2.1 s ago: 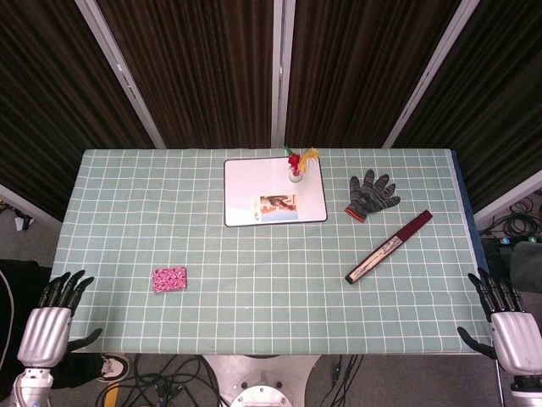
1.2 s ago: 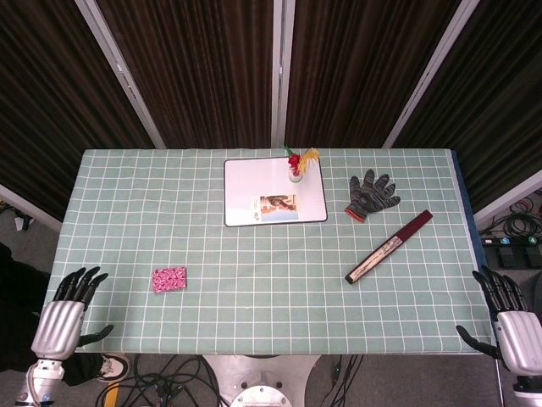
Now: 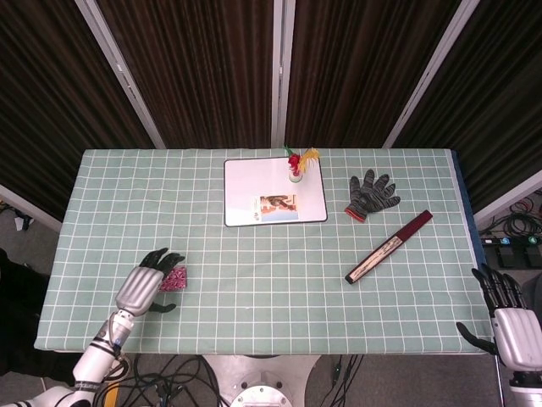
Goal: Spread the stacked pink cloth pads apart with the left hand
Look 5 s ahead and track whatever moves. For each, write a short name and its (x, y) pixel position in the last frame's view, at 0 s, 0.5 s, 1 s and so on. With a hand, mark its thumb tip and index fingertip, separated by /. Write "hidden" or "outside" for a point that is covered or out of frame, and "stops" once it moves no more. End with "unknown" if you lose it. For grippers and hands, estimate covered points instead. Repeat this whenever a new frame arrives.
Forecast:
pink patterned pad: (169, 279) (169, 279) (169, 279) (169, 279) (169, 279) (169, 278) (169, 278) (169, 276) (163, 268) (149, 247) (144, 239)
left robot hand: (175, 305)/(184, 258) (174, 300)/(183, 254) (174, 294)/(183, 251) (170, 294)/(178, 253) (170, 292)/(177, 254) (171, 291)/(176, 255) (171, 290)/(175, 256) (170, 288)/(174, 256) (164, 280)/(166, 247) (151, 260)/(150, 227) (152, 263)/(152, 225)

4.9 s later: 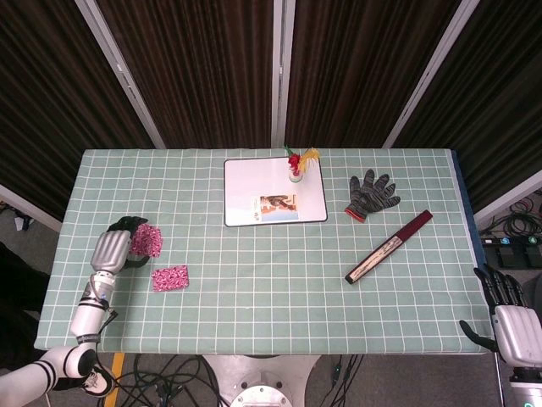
pink patterned pad: (170, 278) (170, 278) (170, 278) (170, 278) (170, 278) (171, 277) (172, 276) (171, 275) (179, 265) (207, 259) (214, 259)
left robot hand: (148, 257)/(147, 220) (165, 288)/(169, 245) (165, 294)/(170, 252) (168, 295)/(173, 253) (169, 293)/(174, 252) (171, 290)/(175, 253) (172, 288)/(175, 254) (171, 287)/(174, 256) (180, 278)/(183, 246) (206, 271)/(211, 240) (212, 271)/(217, 227)
right robot hand: (461, 321)/(474, 269) (462, 321)/(476, 269) (465, 321)/(479, 269) (467, 320)/(483, 268) (467, 320)/(484, 268) (468, 320)/(485, 268) (468, 320)/(485, 268) (470, 320)/(487, 268) (471, 319)/(488, 268) (476, 320)/(496, 268) (478, 319)/(498, 268)

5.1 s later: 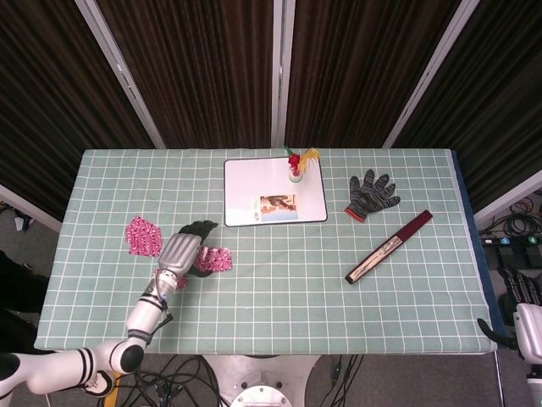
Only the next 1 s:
left robot hand: (212, 271)/(218, 224) (189, 268)/(194, 219) (130, 285)/(124, 234)

